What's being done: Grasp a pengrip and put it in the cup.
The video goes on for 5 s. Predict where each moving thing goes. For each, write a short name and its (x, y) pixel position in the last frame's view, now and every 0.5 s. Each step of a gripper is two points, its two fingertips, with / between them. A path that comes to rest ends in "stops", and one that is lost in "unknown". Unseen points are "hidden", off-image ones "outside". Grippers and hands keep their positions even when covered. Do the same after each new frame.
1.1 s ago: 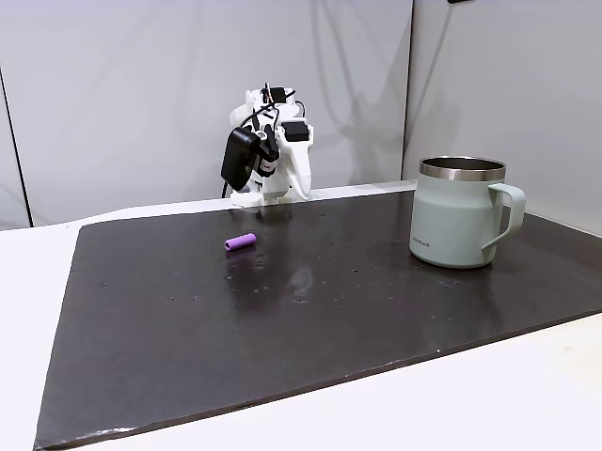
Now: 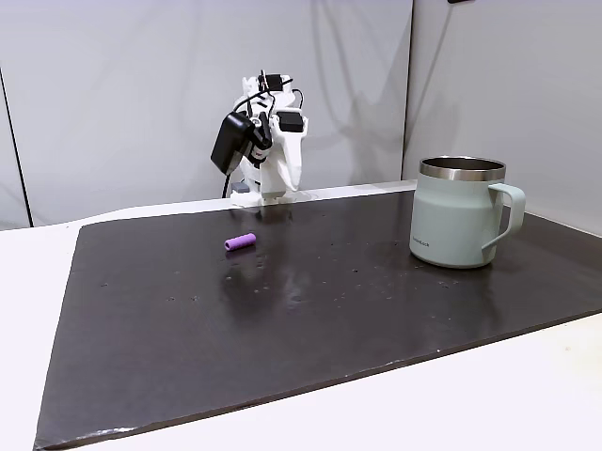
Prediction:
purple pen grip: (240, 241) (240, 241) (240, 241) (240, 241) (235, 239) (271, 207) (336, 157) (402, 107) (443, 111) (452, 129) (457, 133)
white robot gripper: (295, 190)/(293, 190) (275, 209)/(272, 208) (268, 221)/(261, 219) (257, 233)/(245, 229) (242, 240)/(234, 234) (277, 209)/(268, 205) (342, 157)/(330, 157) (407, 105)/(392, 109) (449, 109)/(435, 114) (460, 126)/(443, 132) (468, 128)/(448, 138)

